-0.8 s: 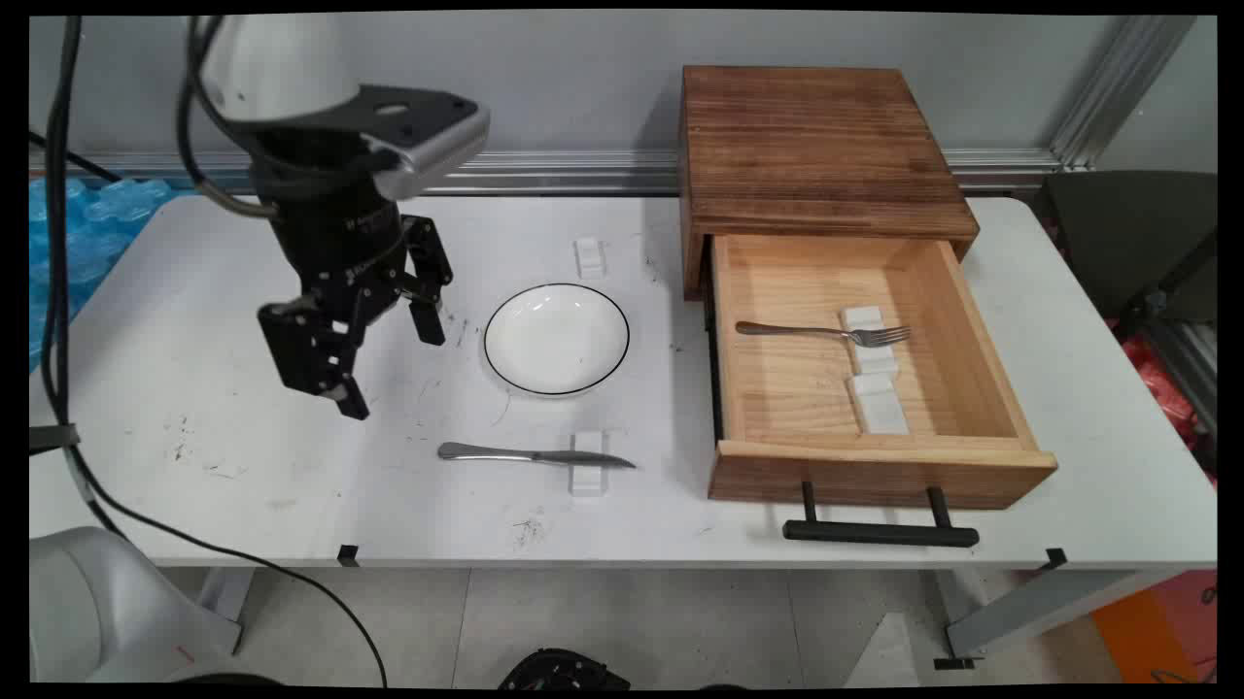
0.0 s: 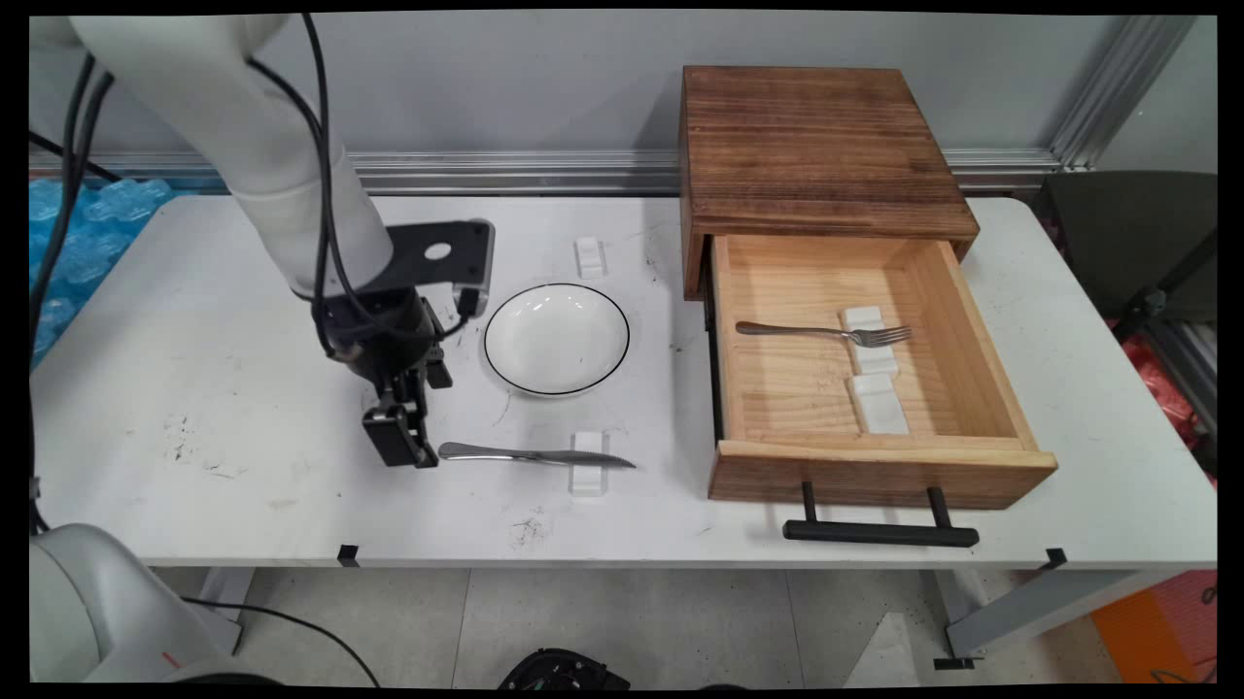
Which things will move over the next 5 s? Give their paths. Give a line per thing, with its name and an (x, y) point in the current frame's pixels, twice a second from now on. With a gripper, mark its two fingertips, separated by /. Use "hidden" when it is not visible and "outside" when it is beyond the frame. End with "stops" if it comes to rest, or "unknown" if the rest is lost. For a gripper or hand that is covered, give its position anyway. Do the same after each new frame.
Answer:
silver table knife: (537, 456) (537, 456) (537, 456) (537, 456) (537, 455) (535, 442) (535, 406) (571, 356) (716, 329) (831, 350) (879, 372)
black robot gripper: (428, 464)/(445, 386) (448, 472)/(467, 397) (469, 479)/(488, 407) (490, 481)/(506, 423) (506, 466)/(510, 446) (504, 451)/(506, 437) (498, 415)/(500, 401) (530, 368)/(530, 352) (677, 346)/(673, 331) (792, 365)/(788, 349) (841, 384)/(839, 369)

